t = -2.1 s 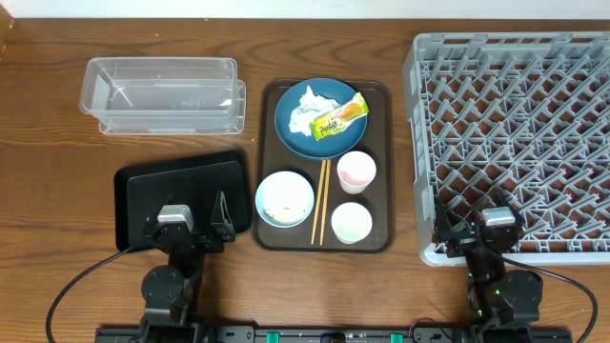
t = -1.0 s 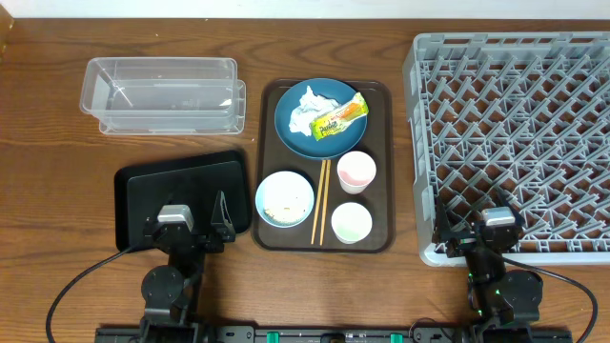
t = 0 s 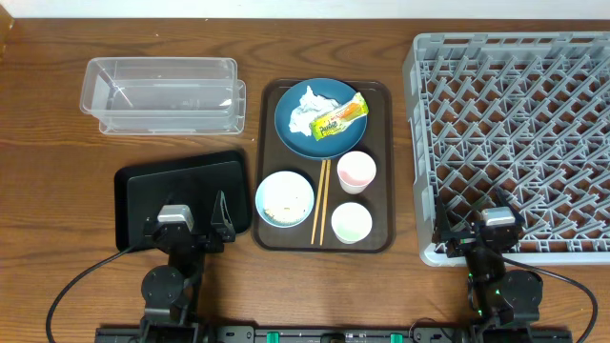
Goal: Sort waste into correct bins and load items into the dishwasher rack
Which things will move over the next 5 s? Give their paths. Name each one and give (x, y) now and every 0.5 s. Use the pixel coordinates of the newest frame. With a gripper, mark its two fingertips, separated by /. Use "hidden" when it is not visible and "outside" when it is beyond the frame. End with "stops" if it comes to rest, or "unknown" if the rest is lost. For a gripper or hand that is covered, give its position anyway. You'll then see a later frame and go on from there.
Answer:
crumpled white napkin: (311, 111) (311, 111) (311, 111) (311, 111) (311, 111) (311, 111) (311, 111) (311, 111) (313, 111) (315, 108) (288, 75)
yellow snack wrapper: (339, 117) (339, 117) (339, 117) (339, 117) (339, 117) (339, 117) (339, 117) (339, 117) (339, 117) (333, 125) (298, 120)
robot's left gripper: (171, 196)/(219, 194) (171, 196)/(219, 194) (183, 204)/(229, 204) (188, 191)/(235, 192) (193, 229)/(240, 228) (208, 137)/(253, 142) (255, 64)/(298, 79) (292, 93)/(327, 108) (302, 113)/(318, 120) (301, 112)/(302, 112) (263, 68)/(264, 69)
robot's right gripper: (438, 198)/(492, 191) (439, 198)/(492, 191) (438, 198)/(489, 194) (440, 192)/(492, 189) (440, 203)/(493, 203) (440, 202)/(492, 201) (441, 202)/(493, 201) stops

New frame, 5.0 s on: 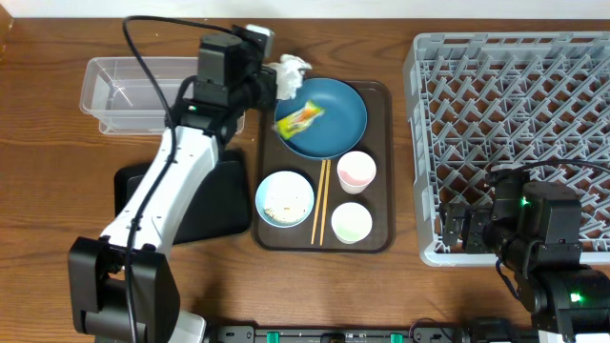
crumpled white napkin: (288, 75) (226, 80) (197, 103) stops
yellow snack wrapper: (298, 120) (312, 118) (312, 118) (312, 118) (312, 118) (316, 119) (324, 119) (314, 115) (256, 106) (198, 97) (205, 101)
robot's left gripper: (263, 68)/(264, 69) (183, 53)/(193, 54) (210, 50)/(232, 54) (291, 92)/(314, 102) (297, 111)/(316, 119) (305, 117)/(315, 121) (312, 123)/(316, 125) (306, 109)/(307, 110) (208, 65)/(209, 65) (182, 76)/(199, 76) (183, 90)/(205, 90)

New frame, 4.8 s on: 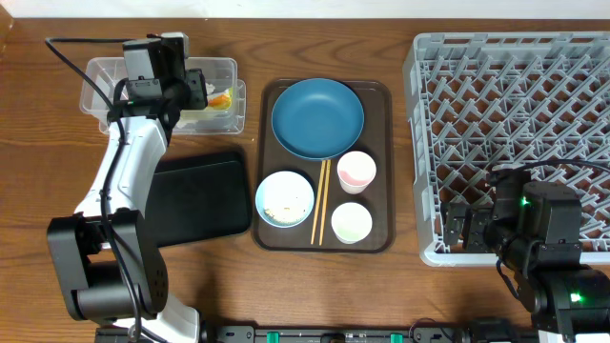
pale green cup: (351, 223) (351, 223) (351, 223) (351, 223) (349, 224) (345, 220) (348, 178) (363, 160) (372, 165) stops
robot's left gripper: (182, 80)/(202, 81) (193, 110)/(225, 111) (232, 182)/(271, 184) (305, 194)/(342, 210) (322, 215)/(339, 223) (328, 222)/(329, 222) (324, 164)/(325, 164) (351, 161)/(352, 161) (358, 169)/(359, 168) stops
robot's right gripper: (442, 206)/(495, 206) (442, 206)/(495, 206) (442, 206)/(495, 206) (442, 210)/(495, 210) (442, 213)/(494, 213) (442, 214)/(494, 214) (437, 193)/(489, 190) (385, 222)/(409, 185) (382, 195)/(401, 145) (382, 203)/(392, 146) (381, 204)/(389, 149)

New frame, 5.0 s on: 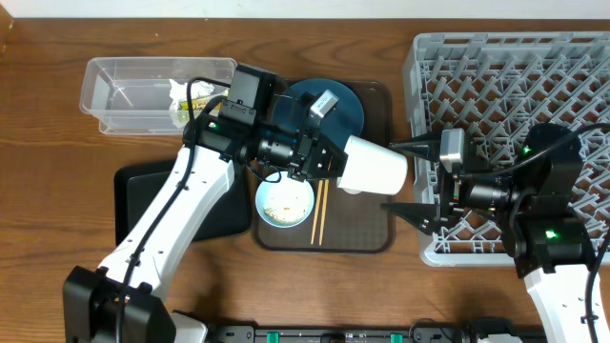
pale green cup: (373, 167) (378, 173) (381, 174) (381, 175) (426, 163) (557, 135) hidden hidden hidden (604, 200) hidden
robot's left gripper: (360, 170)/(360, 170) (367, 178)/(367, 178) (367, 178)/(367, 178) (361, 174)/(369, 173) (280, 186)/(307, 186) (227, 174)/(263, 176) (224, 175)/(261, 176) (223, 178)/(260, 179) (224, 178)/(261, 179) (224, 174)/(263, 175) (263, 132)/(301, 135)
robot's right gripper: (381, 204)/(389, 149) (382, 200)/(388, 152) (382, 197)/(387, 158) (381, 197)/(388, 167) (413, 172)/(434, 161) (547, 145)/(581, 156) outside outside (605, 168)/outside outside (506, 144)/(555, 168)

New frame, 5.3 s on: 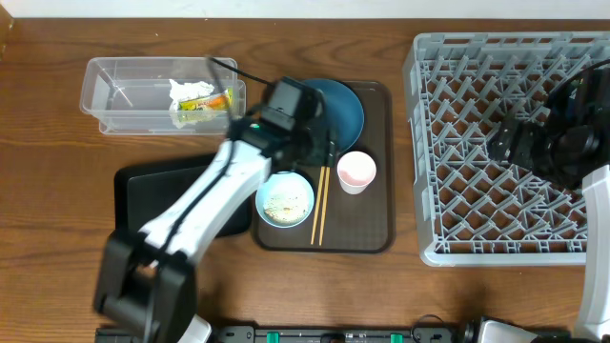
pink cup: (356, 171) (351, 178) (333, 157) (322, 136) (350, 144) (362, 152) (372, 160) (374, 159) (378, 153) (381, 147) (410, 146)
robot's left gripper: (304, 144)/(338, 150) (336, 176)/(341, 177) (313, 156)/(314, 156) (315, 139)/(315, 139) (339, 146)/(340, 146) (354, 157)/(354, 157) (362, 164)/(362, 164) (363, 165)/(363, 165) (362, 164)/(362, 164) (344, 164)/(359, 164) (261, 171)/(289, 172)
robot's right gripper: (490, 145)/(540, 164) (490, 145)/(540, 164) (501, 140)/(554, 159) (429, 150)/(458, 143) (390, 198)/(392, 162) (381, 196)/(378, 152) (377, 187)/(372, 144) (365, 182)/(357, 142) (365, 176)/(358, 146) (365, 172)/(360, 147) (390, 141)/(396, 124)

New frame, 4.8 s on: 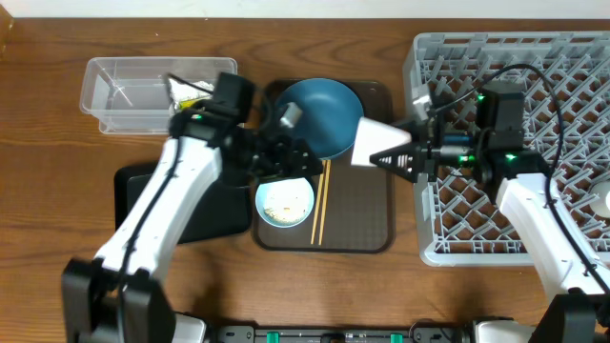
pink cup: (383, 144) (450, 149) (517, 153) (573, 164) (580, 190) (573, 200) (569, 199) (560, 199) stops
robot's left gripper: (296, 171)/(319, 170) (230, 178)/(262, 181) (222, 177)/(255, 180) (221, 177)/(255, 180) (219, 177)/(253, 179) (219, 177)/(253, 179) (219, 177)/(253, 179) (219, 177)/(253, 179) (219, 177)/(253, 179) (211, 180)/(248, 182) (194, 181)/(233, 181)
robot's right gripper: (372, 155)/(374, 136) (436, 117)/(447, 105) (508, 118)/(538, 125) (557, 160)/(592, 171) (568, 175)/(600, 190) (560, 193)/(589, 208) (558, 190)/(587, 207) (551, 186)/(588, 208) (546, 183)/(593, 211) (546, 159)/(592, 188) (420, 89)/(467, 89)

